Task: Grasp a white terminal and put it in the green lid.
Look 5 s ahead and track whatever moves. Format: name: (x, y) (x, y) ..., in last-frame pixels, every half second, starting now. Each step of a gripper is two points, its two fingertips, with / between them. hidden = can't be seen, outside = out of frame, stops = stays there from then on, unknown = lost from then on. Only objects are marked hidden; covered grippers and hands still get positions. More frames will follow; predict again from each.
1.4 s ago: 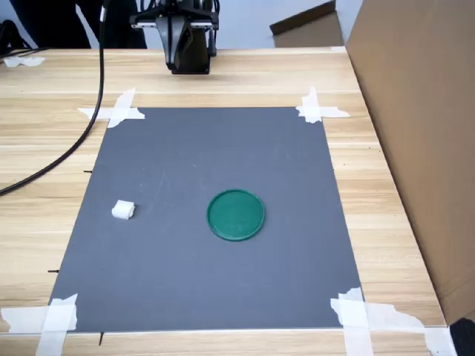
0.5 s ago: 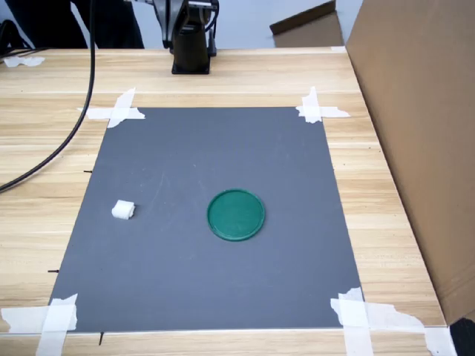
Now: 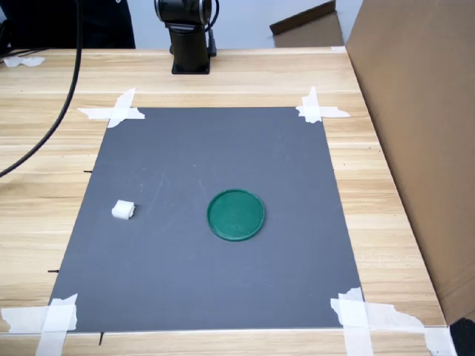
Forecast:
black robot gripper: outside outside outside (200, 115)/(204, 113) (94, 150)/(100, 148) (47, 164)/(53, 162) (88, 148)/(93, 146) (150, 122)/(154, 121) (176, 112)/(180, 110) (175, 129)/(189, 122) (132, 145)/(177, 127)

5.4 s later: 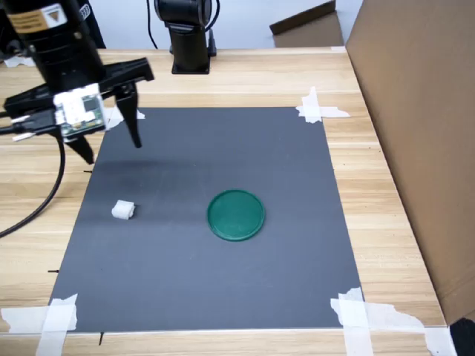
white terminal: (123, 210) (123, 210) (123, 210) (123, 210) hidden (135, 184) (203, 177) (231, 197) (229, 206) stops
black robot gripper: (91, 163)/(139, 147) (90, 185)/(133, 167) (90, 204)/(131, 185) (102, 215)/(137, 195) (112, 212)/(138, 197) (124, 192)/(145, 178) (193, 187)/(213, 171) (222, 207)/(242, 190) (216, 192)/(243, 174) (215, 140)/(246, 125) (186, 53)/(189, 52)

